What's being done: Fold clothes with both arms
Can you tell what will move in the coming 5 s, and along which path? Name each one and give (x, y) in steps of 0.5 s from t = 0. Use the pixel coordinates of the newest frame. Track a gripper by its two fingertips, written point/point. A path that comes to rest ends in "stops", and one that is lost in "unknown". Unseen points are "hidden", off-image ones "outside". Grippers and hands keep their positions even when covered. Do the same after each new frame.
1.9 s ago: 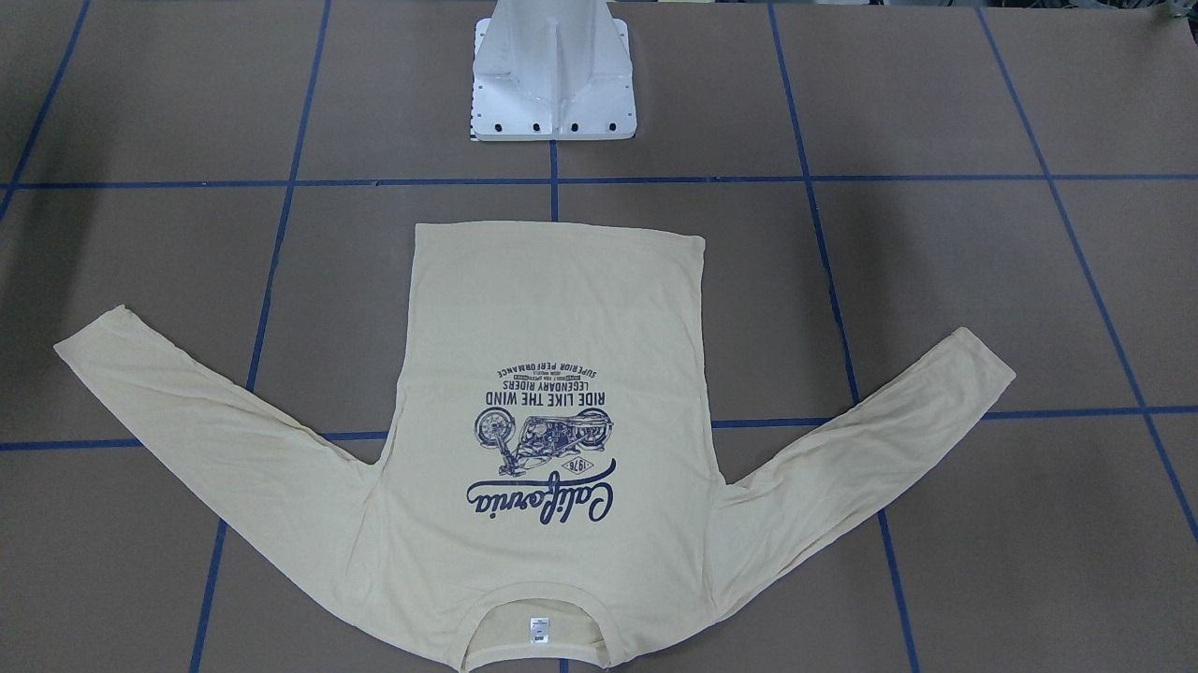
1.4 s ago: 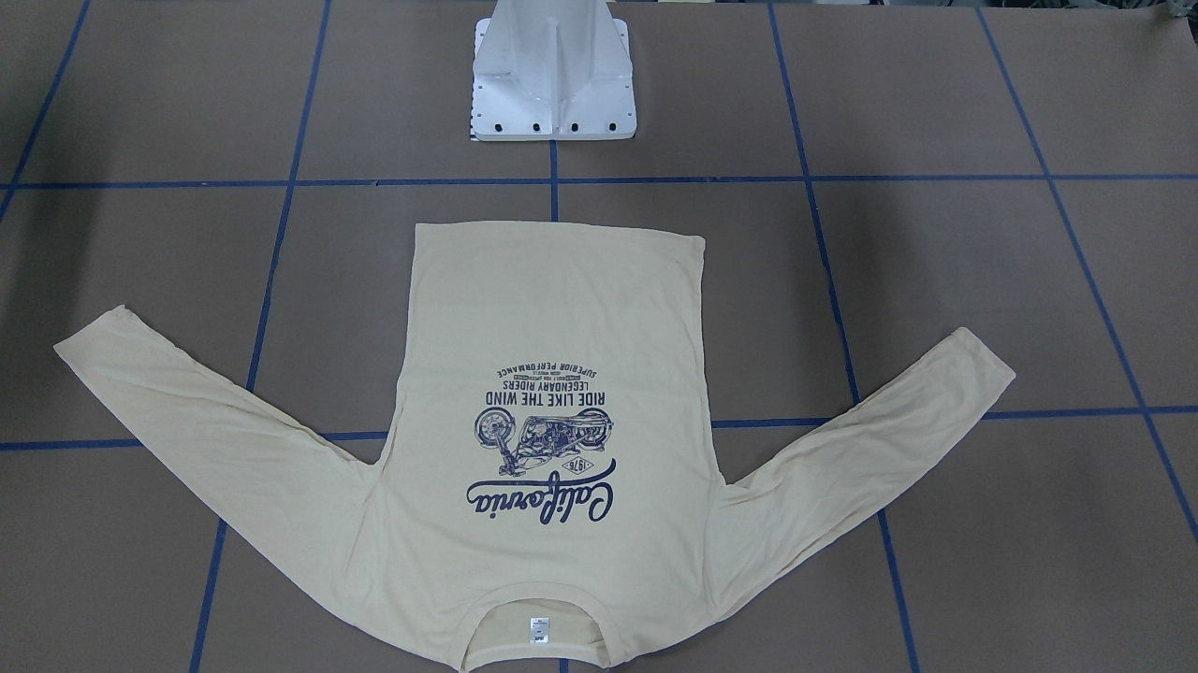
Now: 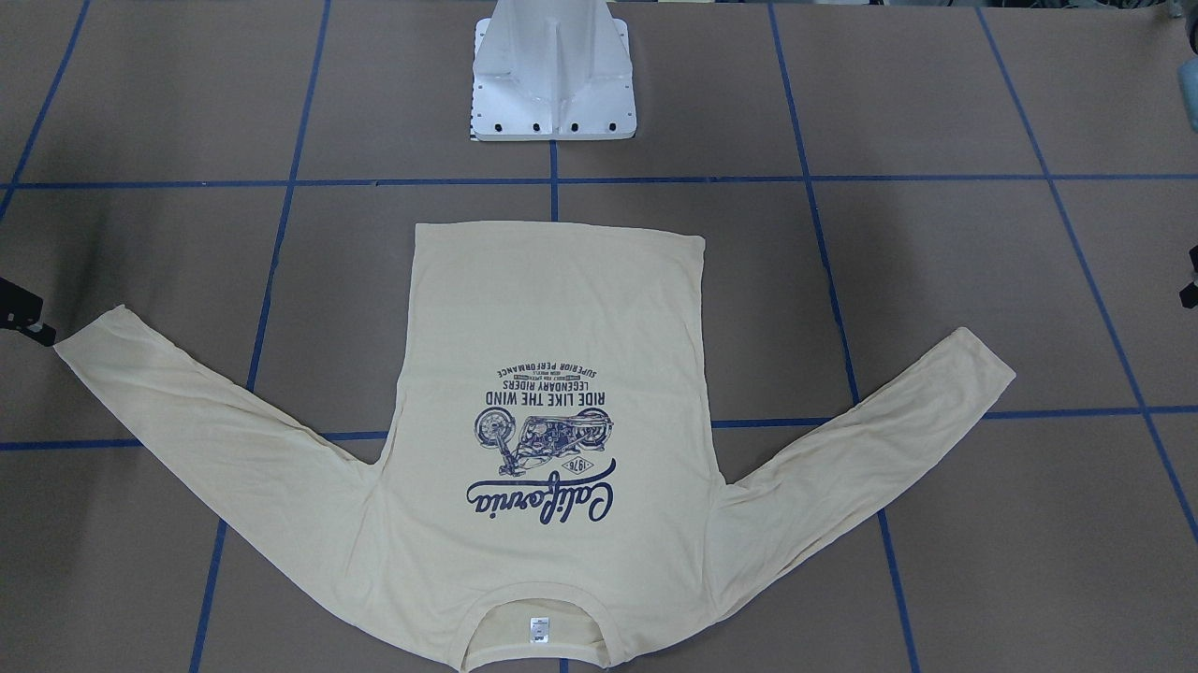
cream long-sleeve shirt: (547, 454) (547, 454) (547, 454) (547, 454) (547, 454) (547, 454) (547, 454) (549, 455) (552, 456) (559, 457) (571, 458)
robot's left gripper: outside/(1186, 304) outside/(1166, 304) outside/(1165, 304) outside/(1165, 304) outside/(1165, 303) outside/(1164, 302) stops
robot's right gripper: (49, 342)/outside (97, 347)/(25, 361) (114, 332)/(44, 346) (117, 326)/(49, 338) (123, 325)/(57, 337) (121, 329)/(74, 337) (123, 330)/(90, 337) (109, 332)/(108, 333) (123, 340)/(122, 341) (228, 383)/(226, 384) (340, 434)/(338, 434)

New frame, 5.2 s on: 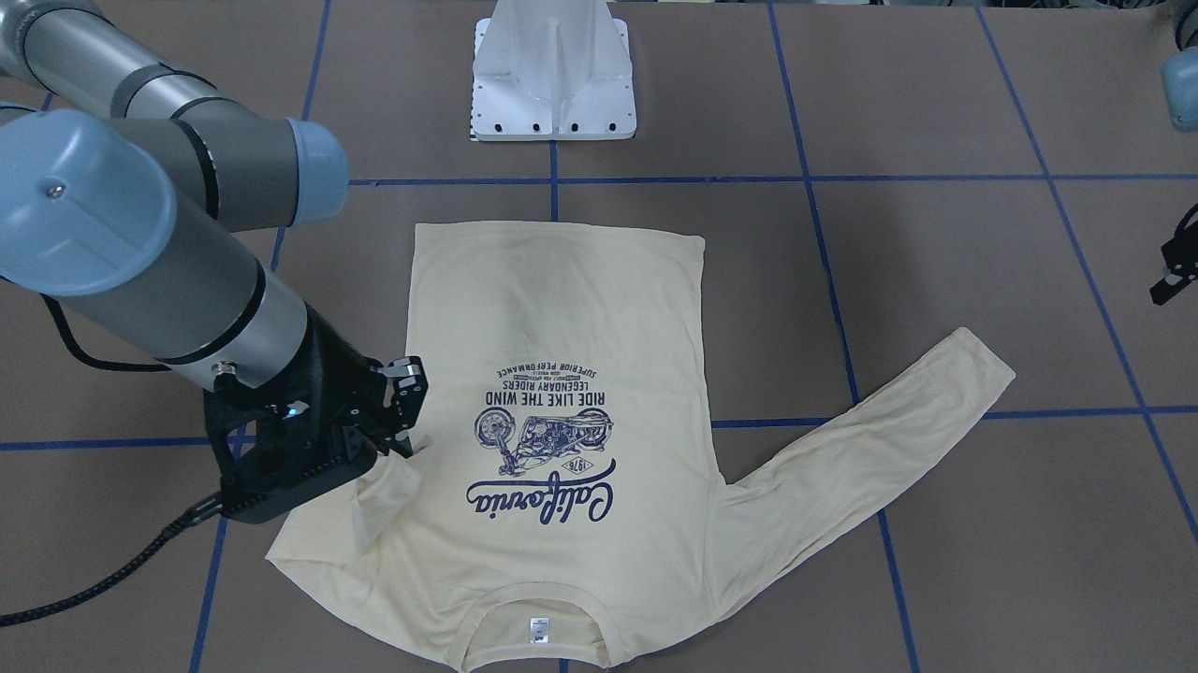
robot's left gripper: outside/(1157, 300) outside/(1158, 307) outside/(1160, 312) outside/(1161, 316) outside/(1164, 328) outside/(1164, 331) (1196, 364)/(1116, 349) (1094, 361)/(1022, 356) (1041, 360)/(976, 361) (1032, 363)/(968, 364) (1019, 365)/(960, 365)
robot's right gripper: (402, 448)/(400, 449) (521, 462)/(519, 463) (554, 455)/(553, 456) (588, 474)/(587, 474) (673, 481)/(641, 488) (710, 472)/(626, 485) (665, 467)/(579, 473) (583, 457)/(499, 459) (550, 450)/(467, 453) stops

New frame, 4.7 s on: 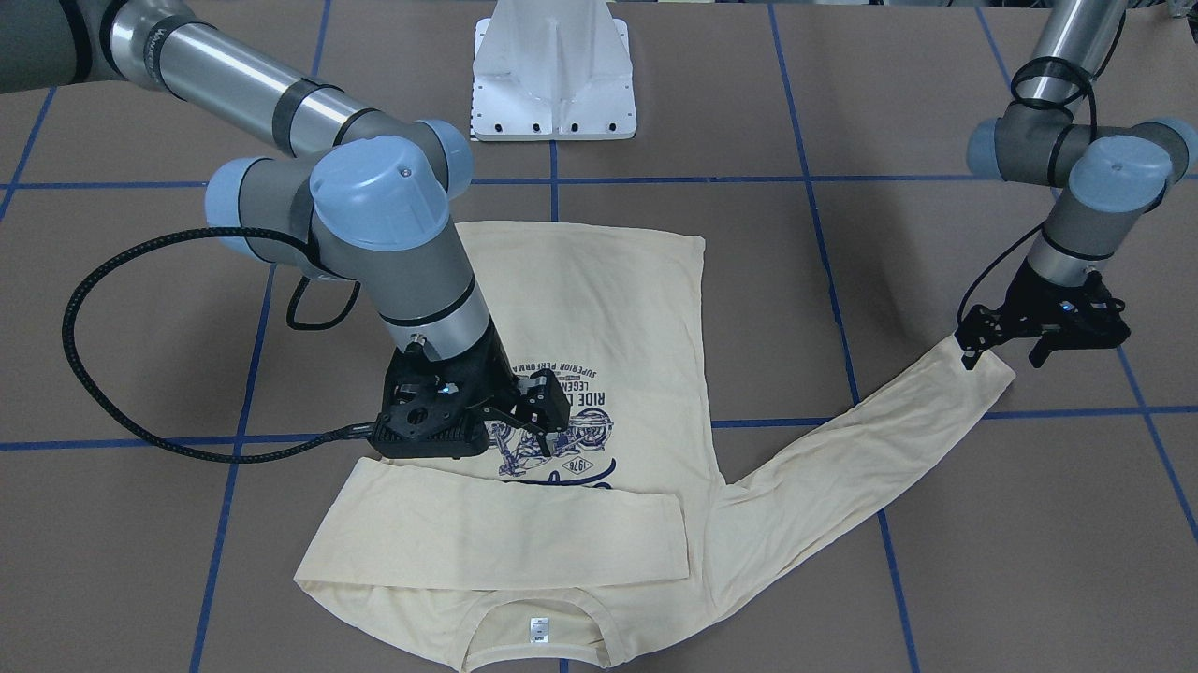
cream long-sleeve shirt: (588, 458) (588, 458) (588, 458) (588, 458) (590, 457) (592, 456) (590, 456) (583, 456) (573, 456) (564, 456) (554, 455)
robot's left gripper: (1030, 364)/(967, 366) (1015, 365)/(958, 365) (1013, 364)/(963, 364) (1012, 363)/(968, 364) (1014, 360)/(971, 360) (1003, 361)/(976, 361) (978, 355)/(977, 355) (946, 337)/(945, 337) (901, 357)/(900, 357) (811, 390)/(810, 390) (682, 438)/(680, 438)
robot's right gripper: (546, 451)/(464, 453) (543, 452)/(461, 456) (545, 451)/(462, 455) (546, 451)/(463, 455) (547, 451)/(464, 455) (545, 451)/(462, 455) (542, 453)/(459, 457) (498, 444)/(418, 448) (390, 433)/(312, 435) (232, 390)/(143, 392) (149, 363)/(54, 367)

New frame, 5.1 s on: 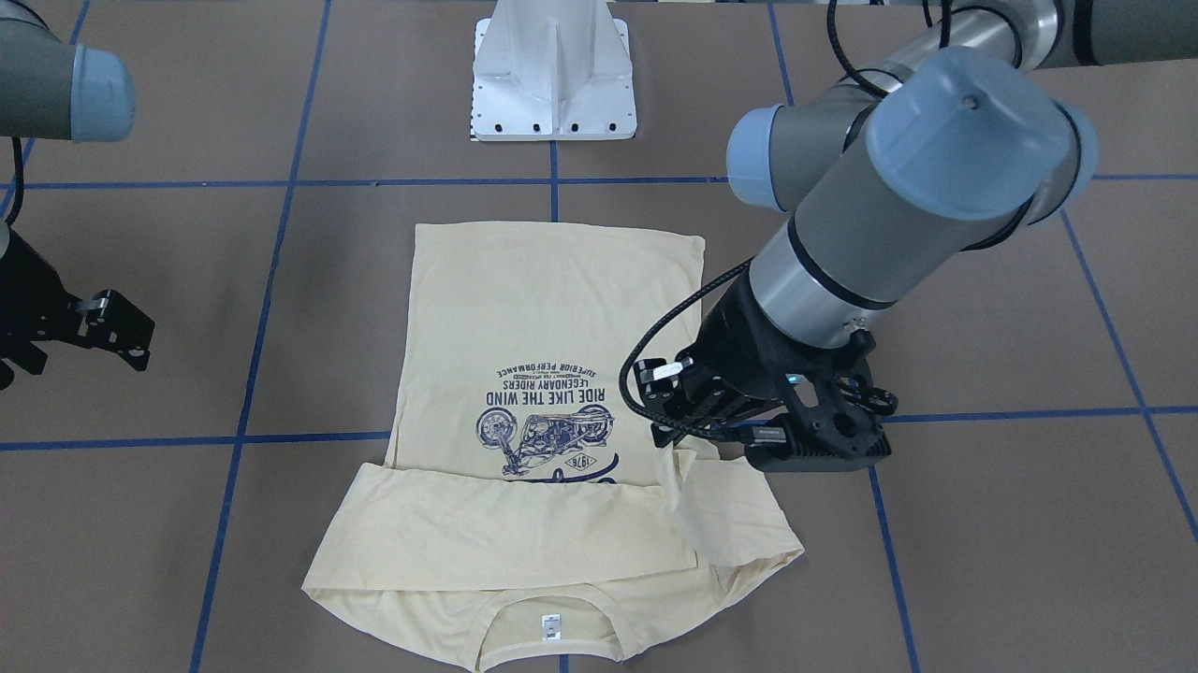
robot's left gripper: (661, 438)/(660, 438) (588, 410)/(586, 410) (569, 433)/(567, 433) (534, 445)/(532, 445) (504, 437)/(502, 437) (478, 429)/(466, 426) (491, 418)/(421, 397) (522, 401)/(450, 382) (607, 332)/(535, 315) (694, 286)/(626, 268) (721, 279)/(656, 263)
robot's right gripper: (143, 363)/(48, 367) (135, 366)/(38, 371) (137, 369)/(41, 373) (138, 377)/(43, 380) (139, 389)/(45, 391) (142, 395)/(48, 397) (146, 403)/(52, 404) (182, 379)/(93, 382) (264, 317)/(185, 321) (366, 284)/(300, 286) (426, 260)/(367, 258)

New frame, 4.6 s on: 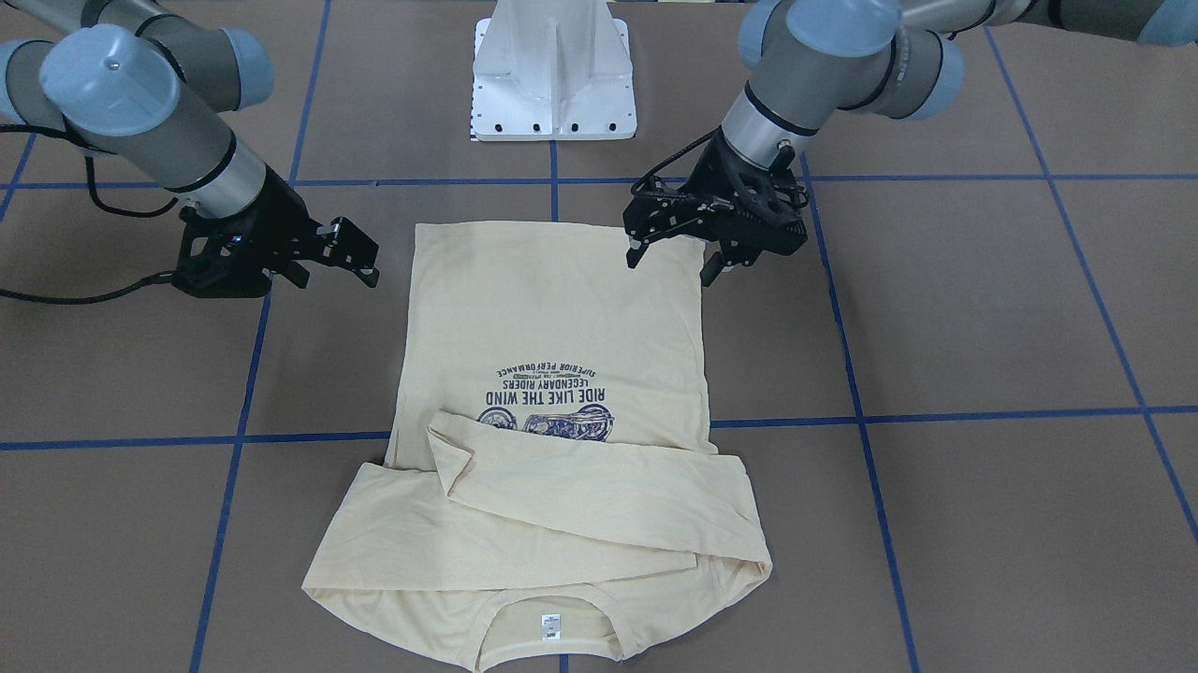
robot's left gripper: (699, 283)/(632, 265) (724, 279)/(659, 264) (730, 277)/(666, 262) (729, 274)/(665, 259) (729, 273)/(665, 258) (729, 274)/(666, 258) (730, 274)/(666, 259) (729, 273)/(665, 258) (729, 274)/(665, 259) (732, 272)/(670, 262) (729, 256)/(671, 253)
robot's right gripper: (375, 282)/(310, 283) (429, 257)/(370, 255) (445, 234)/(389, 231) (453, 231)/(398, 227) (450, 234)/(401, 229) (443, 234)/(412, 231) (439, 234)/(413, 231) (429, 233)/(414, 231) (422, 225)/(422, 225) stops

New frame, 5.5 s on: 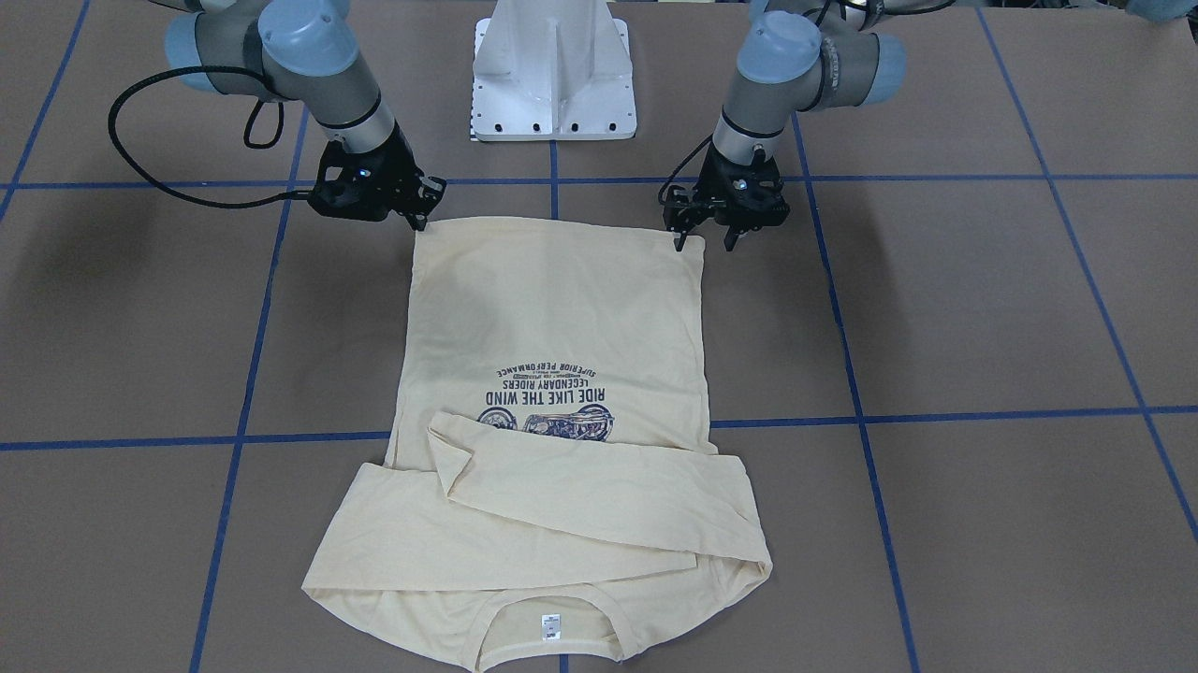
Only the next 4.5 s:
robot's left gripper: (727, 248)/(677, 247) (716, 243)/(678, 242) (714, 244)/(681, 244) (714, 246)/(685, 246) (711, 246)/(688, 247) (709, 246)/(690, 247) (699, 246)/(699, 246) (696, 232)/(695, 232) (698, 222)/(697, 222) (699, 214)/(699, 214)

